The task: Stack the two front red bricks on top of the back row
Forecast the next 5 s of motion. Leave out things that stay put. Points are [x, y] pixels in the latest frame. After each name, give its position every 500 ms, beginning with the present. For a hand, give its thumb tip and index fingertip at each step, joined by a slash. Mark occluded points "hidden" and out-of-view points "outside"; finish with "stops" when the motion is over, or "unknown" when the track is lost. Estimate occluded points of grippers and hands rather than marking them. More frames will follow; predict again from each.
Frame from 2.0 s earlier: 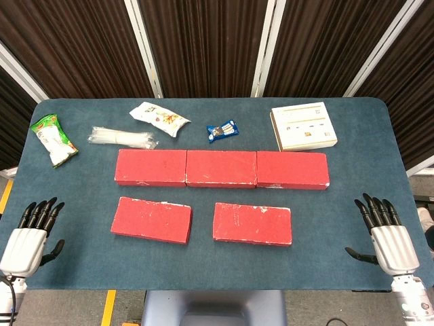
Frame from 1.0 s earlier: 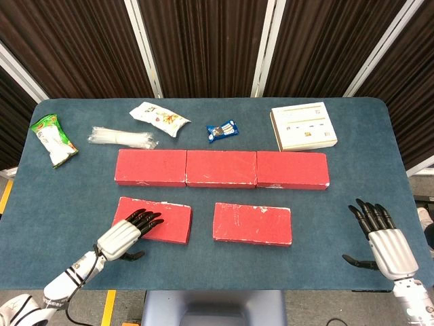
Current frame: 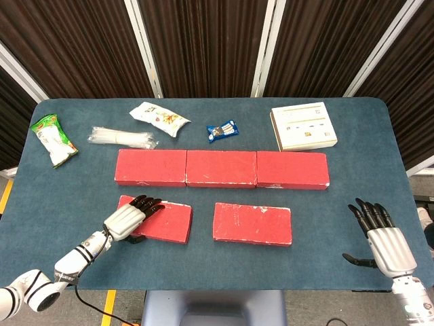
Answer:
red brick: [152, 219] [152, 218] [153, 213] [160, 192] [173, 166] [184, 161] [187, 165] stops
left robot hand: [144, 237]/[165, 207] [145, 236]/[165, 204] [146, 232]/[165, 198] [154, 211]/[170, 176] [169, 185]/[182, 150] [180, 179]/[194, 144] [183, 182]/[198, 148] stops
right robot hand: [342, 254]/[349, 205] [342, 254]/[348, 205] [342, 255]/[348, 206] [344, 254]/[349, 205] [346, 251]/[353, 202] stops

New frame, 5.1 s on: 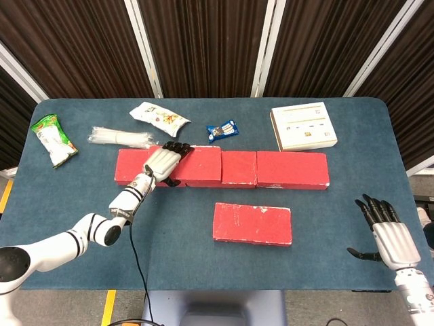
red brick: [252, 224] [252, 224] [252, 224] [252, 224] [252, 224] [252, 225] [258, 207] [268, 168] [270, 152] [266, 161] [264, 163]
left robot hand: [180, 182]/[195, 149] [179, 182]/[195, 149] [171, 189]/[188, 153] [101, 227]/[108, 190] [78, 242]/[82, 204] [76, 242]/[79, 204] [73, 240]/[76, 202] [69, 238]/[70, 201] [66, 234]/[67, 197] stops
right robot hand: [347, 249]/[355, 200] [348, 249]/[356, 200] [344, 251]/[351, 201] [311, 253]/[310, 205] [273, 247]/[264, 200] [247, 247]/[239, 204] [252, 227]/[244, 186] [263, 189]/[254, 146] [264, 171]/[255, 132] [261, 178]/[250, 141] [259, 180]/[249, 142]

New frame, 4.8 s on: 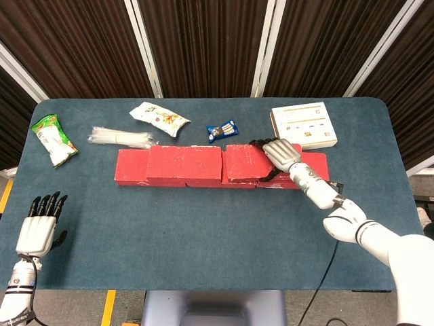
red brick: [264, 163] [262, 164] [261, 165] [260, 165] [261, 164] [261, 164] [261, 164] [260, 164] [255, 163] stops
right robot hand: [260, 179]/[250, 143] [258, 180]/[247, 142] [256, 181]/[245, 142] [255, 181]/[245, 143] [256, 181]/[245, 143] [260, 177]/[250, 136] [312, 168]/[309, 126] [307, 172]/[307, 149] [294, 174]/[293, 149] [300, 179]/[298, 142] [303, 182]/[301, 138]

